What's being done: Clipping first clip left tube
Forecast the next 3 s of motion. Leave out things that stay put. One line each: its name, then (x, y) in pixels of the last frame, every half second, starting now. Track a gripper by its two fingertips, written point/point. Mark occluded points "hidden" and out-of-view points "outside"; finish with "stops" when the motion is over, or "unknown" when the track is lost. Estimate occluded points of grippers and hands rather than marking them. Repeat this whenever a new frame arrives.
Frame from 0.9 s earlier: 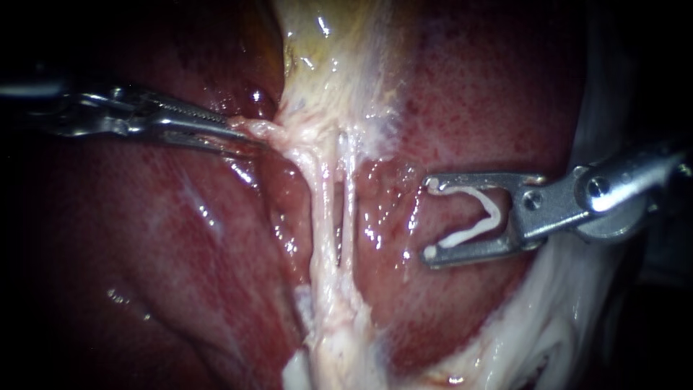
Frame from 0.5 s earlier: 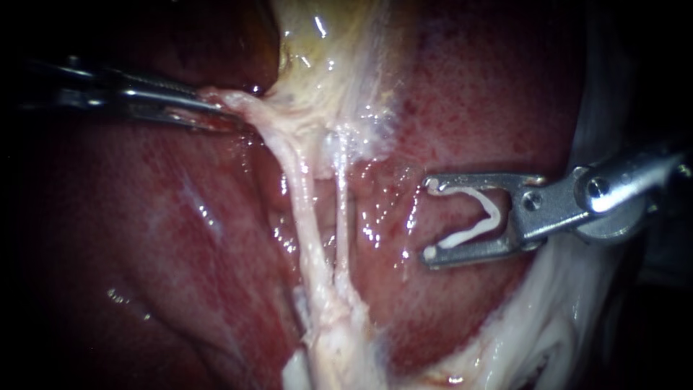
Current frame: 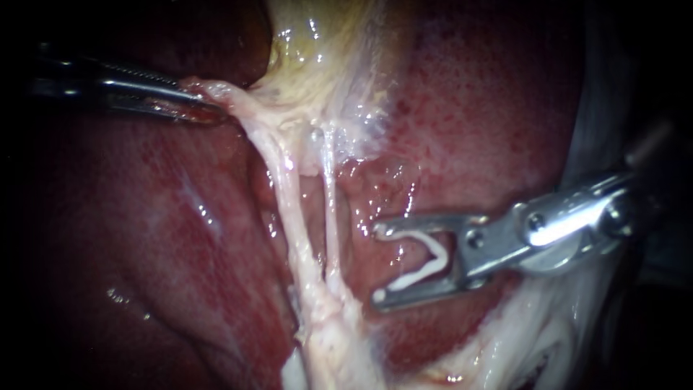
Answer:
white surgical clip: (413, 260) (379, 267) (347, 277) (317, 301) (291, 324) (296, 321) (292, 294)
right gripper: (376, 229)/(374, 300) (346, 238)/(340, 303) (316, 251)/(307, 311) (280, 275)/(274, 338) (248, 296)/(246, 364) (256, 307)/(257, 348) (249, 289)/(250, 305)

